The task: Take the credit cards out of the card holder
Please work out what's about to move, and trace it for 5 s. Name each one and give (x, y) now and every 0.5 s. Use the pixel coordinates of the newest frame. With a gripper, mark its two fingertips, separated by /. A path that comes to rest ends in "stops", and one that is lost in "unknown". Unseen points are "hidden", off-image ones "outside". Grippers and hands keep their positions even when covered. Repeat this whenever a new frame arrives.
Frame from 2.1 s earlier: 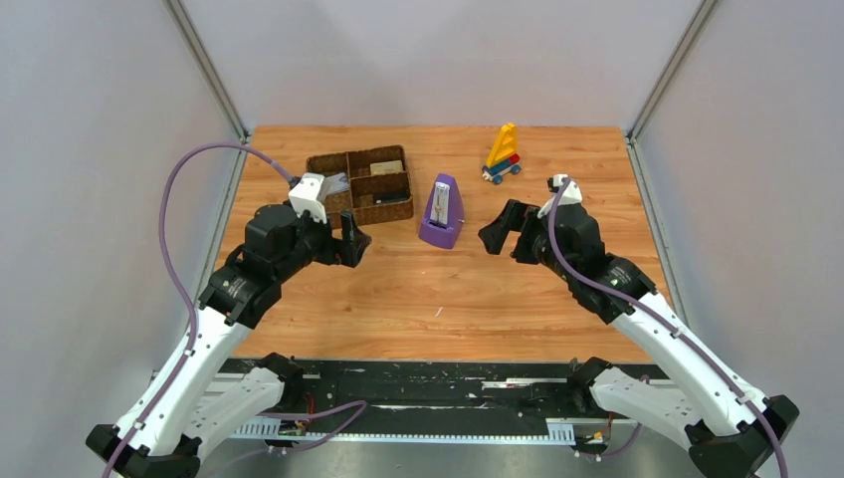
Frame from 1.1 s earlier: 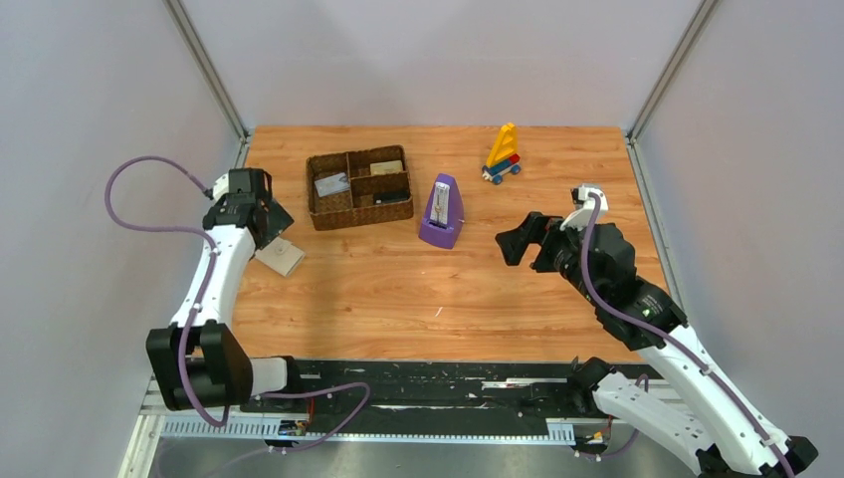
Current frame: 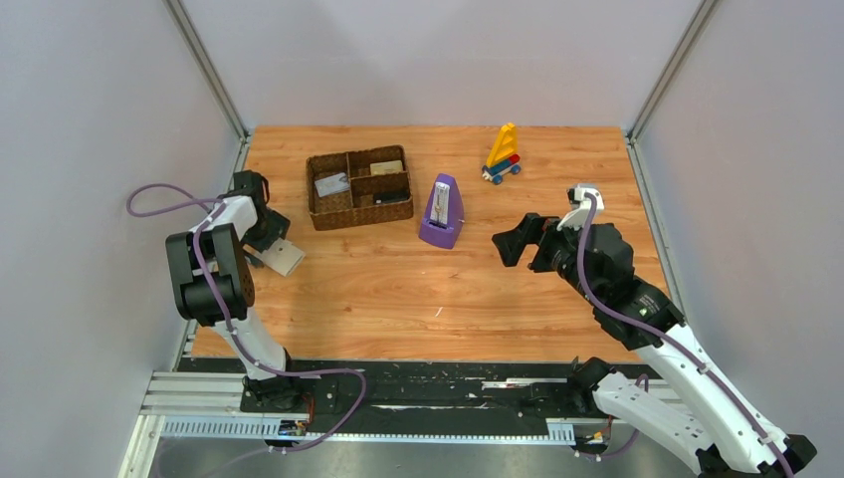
beige card holder: (280, 256) (281, 257) (300, 281) (369, 295) (394, 297) stops
robot's left gripper: (260, 265)/(280, 238) (265, 267)/(284, 241) (286, 287)/(305, 265) (352, 293)/(377, 278) (377, 296)/(408, 281) (360, 267)/(390, 256) (319, 267)/(350, 252) (314, 283)/(346, 266) (325, 288)/(355, 273) (337, 298)/(363, 282) (345, 302)/(369, 287)
robot's right gripper: (495, 236)/(531, 235) (495, 237)/(531, 235) (493, 240)/(527, 239) (486, 249)/(520, 248) (480, 259)/(509, 259) (466, 268)/(480, 270) (414, 277)/(424, 278) (395, 286)/(402, 286) (391, 289)/(398, 289) (392, 289)/(399, 289) (399, 287)/(399, 287)

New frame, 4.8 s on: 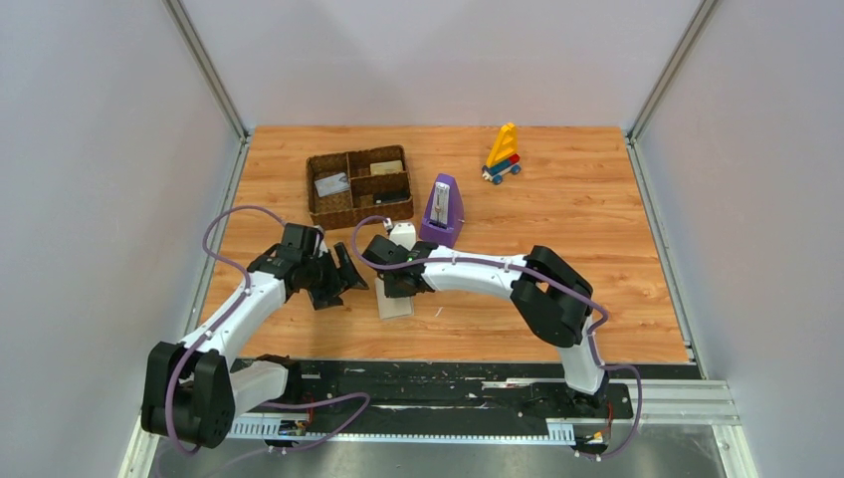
beige card holder: (394, 297) (395, 297) (401, 299) (407, 298) (410, 296) (410, 296) (412, 295) (417, 294) (424, 298) (427, 302) (429, 304)
robot's left gripper: (343, 302)/(367, 286) (351, 304)/(373, 288) (358, 304)/(380, 289) (379, 297)/(405, 290) (388, 295)/(416, 291) (390, 295)/(417, 291) (397, 296)/(414, 294) (399, 290)/(403, 289) (397, 294)/(397, 294) (398, 302)/(398, 302) (400, 304)/(400, 304)
robot's right gripper: (396, 289)/(400, 288) (400, 286)/(400, 286) (415, 293)/(415, 293) (424, 285)/(424, 285) (427, 282)/(427, 282) (426, 281)/(426, 281) (429, 283)/(429, 283) (455, 283)/(455, 283) (463, 274)/(474, 276) (447, 285)/(459, 288) (442, 297)/(454, 300)

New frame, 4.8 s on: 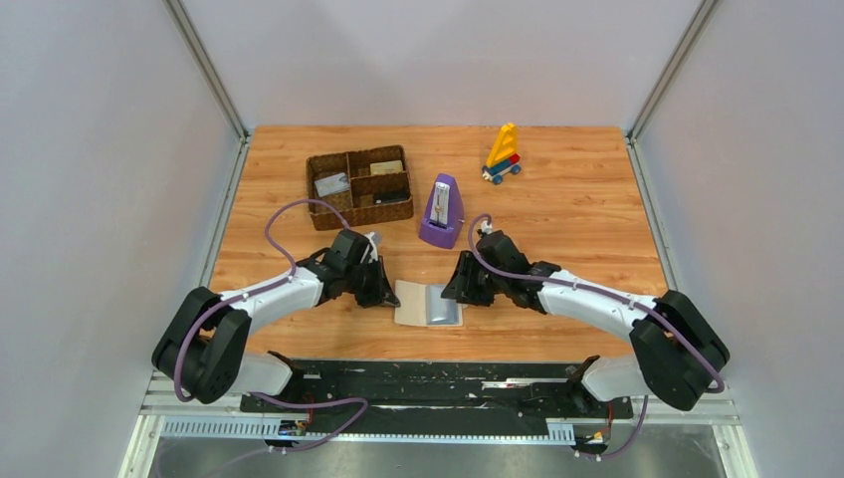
robot's right gripper: (443, 294)/(455, 298) (440, 299)/(453, 303) (436, 300)/(448, 304) (422, 298)/(434, 302) (413, 298)/(423, 301) (420, 293)/(435, 295) (434, 294)/(449, 297) (436, 300)/(451, 303) (433, 300)/(447, 303) (430, 299)/(443, 303) (425, 297)/(436, 300)

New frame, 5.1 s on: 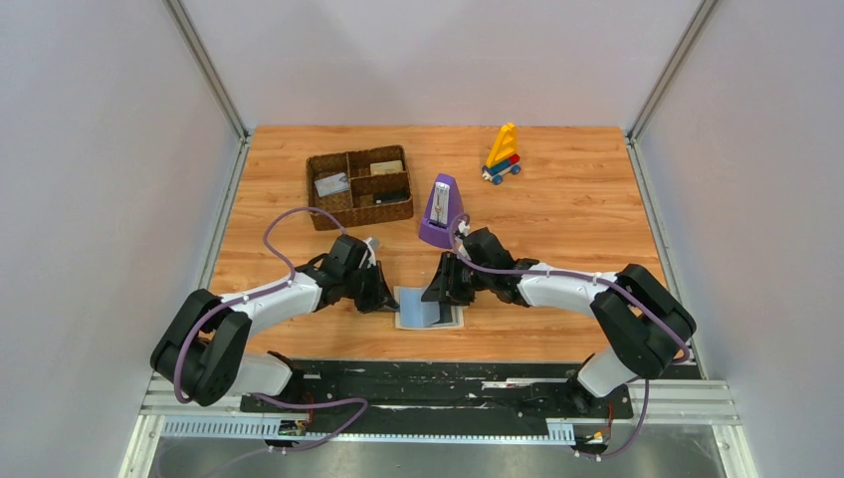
black credit card: (442, 308) (442, 308) (418, 305) stops

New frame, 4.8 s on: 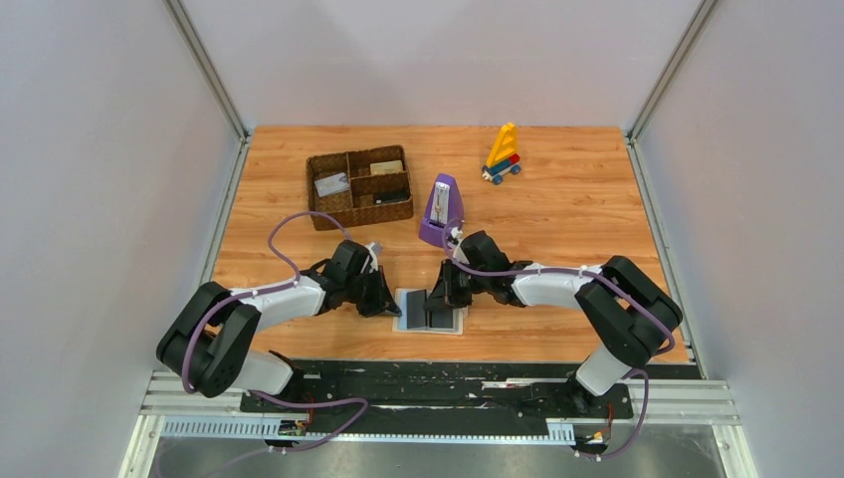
black credit card: (417, 309) (418, 309) (421, 307) (430, 296) (430, 283) hidden hidden (423, 284) (417, 279) (377, 226) (364, 195)
robot's left gripper: (400, 313)/(400, 313) (399, 313)/(399, 313) (399, 313)/(399, 313) (394, 315)/(399, 313) (398, 286)/(417, 276) (404, 287)/(419, 270) (409, 285)/(416, 276) (415, 282)/(415, 282) (411, 286)/(411, 286) (363, 220)/(363, 220) (357, 188)/(357, 188)
robot's right gripper: (424, 306)/(424, 306) (424, 308)/(424, 308) (427, 305)/(427, 305) (438, 297)/(438, 297) (434, 289)/(434, 289) (433, 285)/(433, 285) (428, 291)/(428, 291) (423, 305)/(432, 288) (434, 310)/(452, 278) (424, 292)/(447, 272) (427, 292)/(451, 274)

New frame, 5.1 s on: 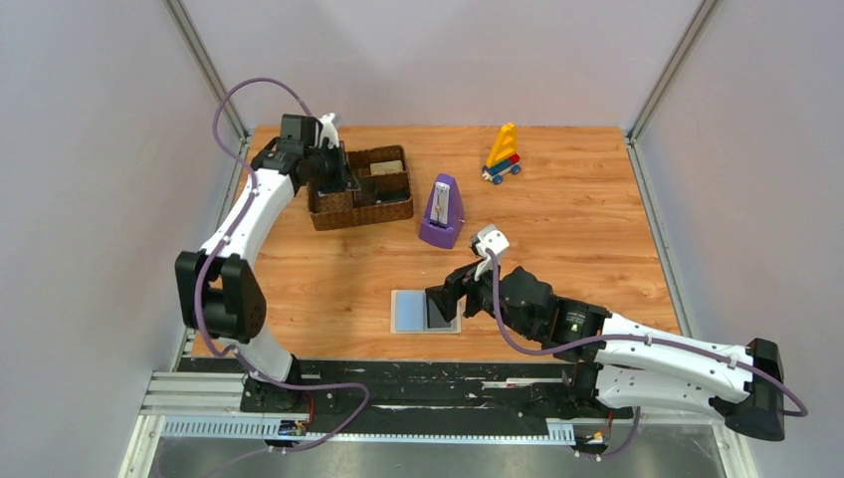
black credit card: (364, 193) (371, 193) (377, 193) (382, 193) (387, 193) stops
robot's left gripper: (360, 188)/(360, 188) (375, 191)/(375, 191) (380, 187)/(380, 187) (385, 189)/(385, 189) (387, 190)/(389, 189) (383, 194)/(388, 191) (379, 192)/(387, 188) (378, 193)/(387, 189) (377, 190)/(387, 186) (374, 190)/(386, 186) (402, 273)/(413, 271)
robot's right gripper: (428, 290)/(453, 273) (424, 278)/(451, 261) (422, 278)/(450, 259) (432, 263)/(461, 247) (433, 263)/(461, 246) (434, 263)/(462, 246) (435, 261)/(463, 244) (437, 259)/(465, 242) (438, 262)/(466, 249) (436, 272)/(460, 265) (438, 294)/(456, 292)

